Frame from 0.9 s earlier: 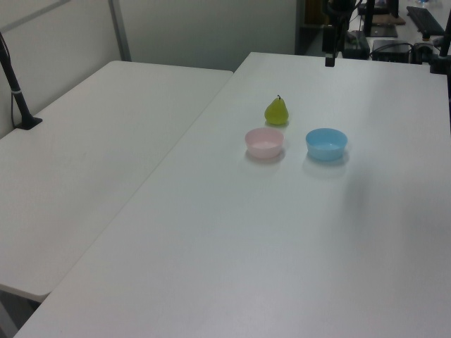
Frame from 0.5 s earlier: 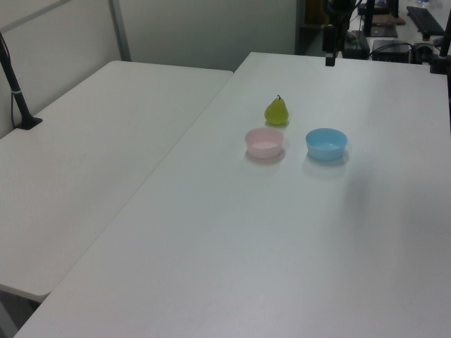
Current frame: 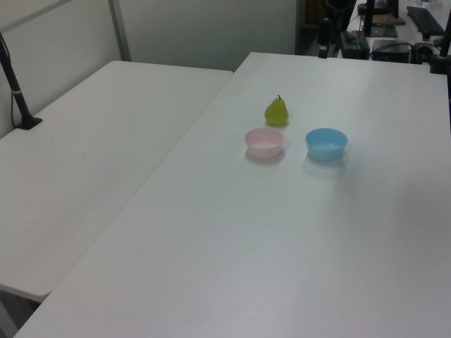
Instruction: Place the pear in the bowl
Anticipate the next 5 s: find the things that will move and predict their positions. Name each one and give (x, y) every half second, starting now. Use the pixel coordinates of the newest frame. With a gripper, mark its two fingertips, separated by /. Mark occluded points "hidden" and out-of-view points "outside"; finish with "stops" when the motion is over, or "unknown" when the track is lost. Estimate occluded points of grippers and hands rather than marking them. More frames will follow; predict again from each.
green pear: (276, 113) (276, 113) (276, 113) (276, 113) (276, 112) (276, 111) (280, 98) (291, 75) (278, 91) (269, 114) (264, 130)
gripper: (332, 44)/(324, 58) (318, 52)/(306, 65) (303, 69)/(291, 81) (292, 87)/(280, 100) (286, 100)/(275, 113) (280, 109)/(271, 119) (279, 98)/(269, 107) (295, 75)/(286, 84) (282, 91)/(271, 100) (273, 114)/(263, 124) (266, 129)/(256, 140)

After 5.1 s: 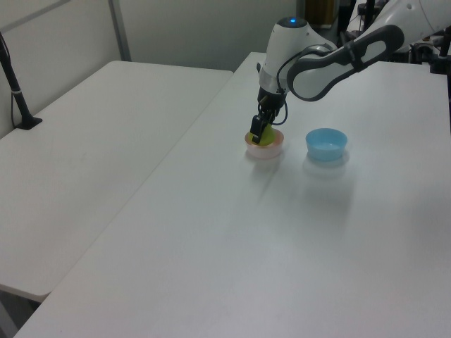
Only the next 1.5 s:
gripper: (266, 131)/(256, 142) (267, 133)/(257, 145) (269, 118)/(256, 132) (297, 80)/(284, 95)

